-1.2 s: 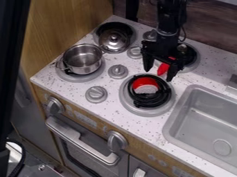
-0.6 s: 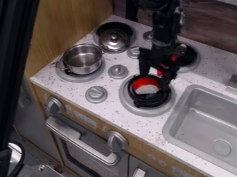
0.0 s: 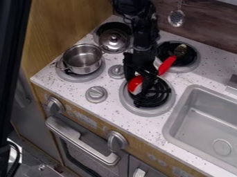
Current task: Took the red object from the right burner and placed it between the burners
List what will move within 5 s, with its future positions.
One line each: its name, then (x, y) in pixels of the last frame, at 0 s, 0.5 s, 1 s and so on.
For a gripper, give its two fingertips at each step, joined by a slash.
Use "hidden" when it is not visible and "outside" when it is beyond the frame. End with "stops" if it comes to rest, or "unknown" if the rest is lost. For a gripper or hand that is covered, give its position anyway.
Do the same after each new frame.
red and white toy sushi: (137, 85) (130, 83) (110, 81) (103, 81) (105, 84) (111, 86) stops
steel pot: (83, 59) (83, 59) (83, 59) (79, 59) (72, 74) (45, 112) hidden hidden hidden hidden hidden
black robot gripper: (129, 82)/(144, 92) (125, 82)/(138, 91) (105, 81)/(118, 89) (97, 82)/(111, 89) (96, 86)/(112, 94) (106, 75)/(126, 85) (108, 73)/(129, 84) (105, 83)/(126, 93) (103, 90)/(124, 98) stops

